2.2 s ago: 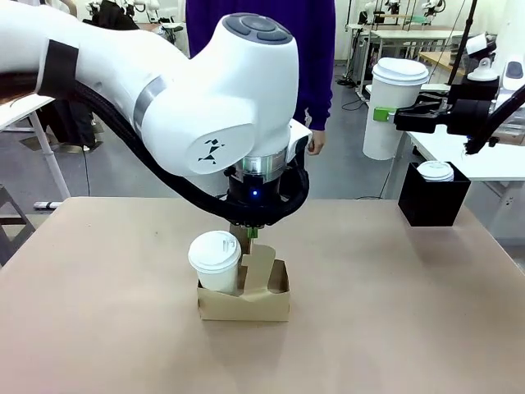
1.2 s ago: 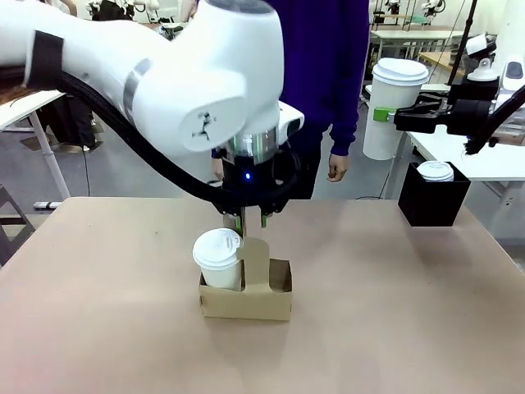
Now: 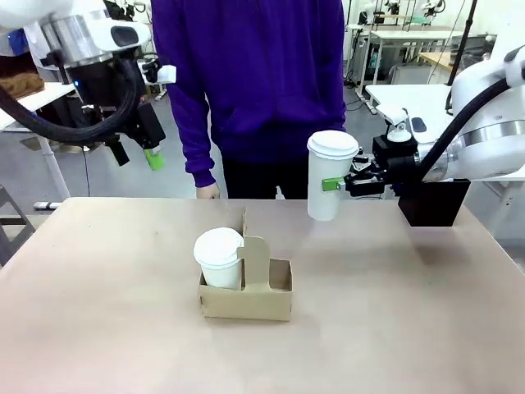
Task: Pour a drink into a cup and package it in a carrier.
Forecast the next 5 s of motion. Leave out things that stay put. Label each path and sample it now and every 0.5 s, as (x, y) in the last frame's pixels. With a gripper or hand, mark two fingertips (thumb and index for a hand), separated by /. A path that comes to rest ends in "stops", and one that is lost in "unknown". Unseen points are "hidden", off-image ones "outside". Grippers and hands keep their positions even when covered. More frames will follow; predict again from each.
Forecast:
white lidded paper cup: (329, 174) (318, 177) (304, 186) (288, 207) (281, 226) (277, 239) (276, 248) (276, 255) (276, 262) stops
hand on the left: (217, 201)/(212, 206) (228, 199)/(222, 201) (236, 196)/(230, 197) stops
robot's left gripper: (158, 168)/(127, 163) (159, 167)/(130, 162) (125, 182)/(107, 179) (94, 188)/(87, 185) (78, 204)/(79, 200) stops
robot's right gripper: (315, 167)/(322, 184) (314, 169)/(321, 186) (285, 175)/(298, 194) (269, 197)/(284, 218) (261, 219)/(277, 239) (258, 230)/(274, 249) (258, 237)/(272, 257) (259, 250)/(276, 270) (260, 253)/(280, 278) (267, 244)/(287, 270) (303, 211)/(319, 237)

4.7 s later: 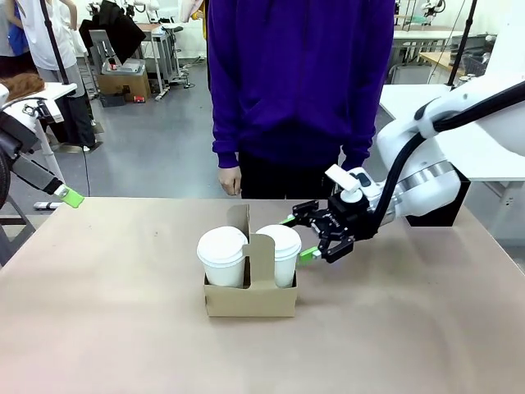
brown cardboard cup carrier: (251, 278) (251, 278) (251, 278) (251, 278) (251, 278) (251, 278) (250, 276) (262, 248) (282, 203) (332, 153) (395, 127)
white lidded paper cup: (276, 263) (276, 263) (276, 263) (276, 263) (276, 263) (276, 263) (276, 261) (285, 232) (299, 186) (340, 138) (393, 116)
white lidded paper cup: (225, 264) (225, 264) (225, 264) (225, 264) (225, 264) (225, 264) (224, 263) (240, 236) (267, 193) (326, 146) (401, 120)
hand on the left: (238, 194)/(233, 195) (240, 194)/(234, 195) (240, 194)/(234, 195) (238, 195)/(233, 197) (247, 184)/(241, 188) (245, 186)/(234, 196) (247, 210)/(238, 219) (264, 195)/(255, 201) (288, 152)/(278, 158) (341, 105)/(332, 113) (411, 83)/(405, 91)
hand on the right: (340, 190)/(344, 196) (340, 191)/(343, 197) (340, 193)/(341, 198) (339, 193)/(340, 198) (339, 192)/(339, 196) (340, 186)/(339, 190) (338, 180)/(337, 184) outside outside (320, 147)/(321, 151) outside
robot's right gripper: (277, 232)/(296, 259) (334, 199)/(346, 224) (404, 205)/(406, 223) (416, 218)/(416, 233) stops

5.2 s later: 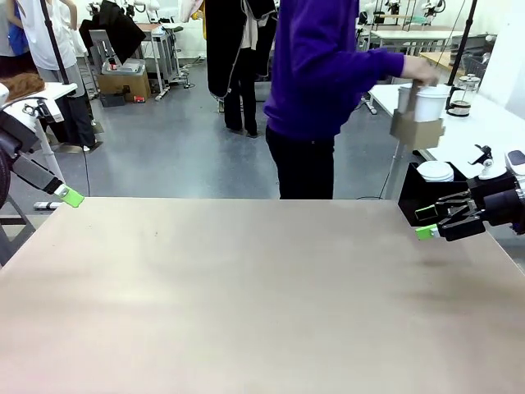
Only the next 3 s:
brown cardboard cup carrier: (418, 120) (471, 111) (482, 103) stops
white lidded paper cup: (412, 110) (456, 103) (471, 98) (474, 99) stops
white lidded paper cup: (428, 112) (488, 106) (495, 98) hidden hidden hidden hidden
hand on the left: (436, 77)/(432, 85) (492, 73)/(488, 81) (510, 70)/(509, 78) (509, 70)/(506, 78) (473, 88)/(471, 97) (333, 164)/(340, 168) (349, 164)/(358, 167)

